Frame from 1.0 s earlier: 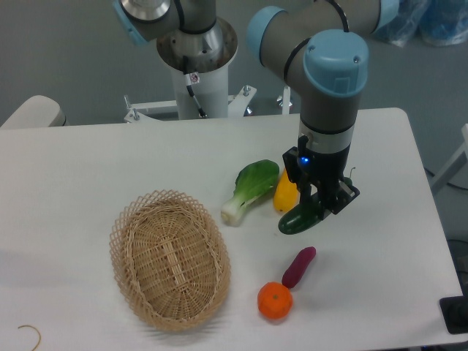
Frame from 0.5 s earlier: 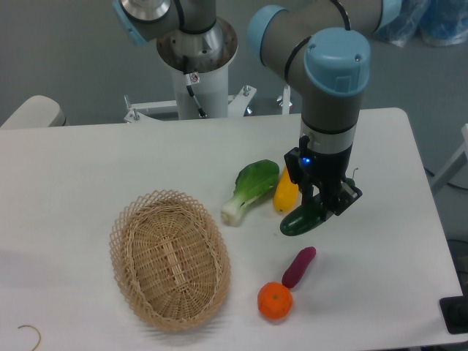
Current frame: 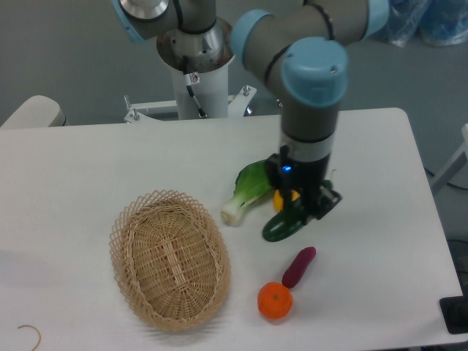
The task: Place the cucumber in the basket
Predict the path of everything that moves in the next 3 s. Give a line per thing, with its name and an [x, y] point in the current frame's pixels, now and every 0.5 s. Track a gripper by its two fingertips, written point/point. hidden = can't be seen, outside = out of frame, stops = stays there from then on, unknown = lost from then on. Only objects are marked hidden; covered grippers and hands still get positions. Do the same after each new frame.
dark green cucumber: [298, 211] [227, 224] [186, 237] [176, 252] [174, 264] stops
gripper: [315, 218]/[303, 209] [234, 228]/[219, 223] [195, 239]/[181, 237] [183, 260]/[168, 260] [184, 266]/[166, 265] [194, 274]/[152, 272] [240, 276]/[193, 273]

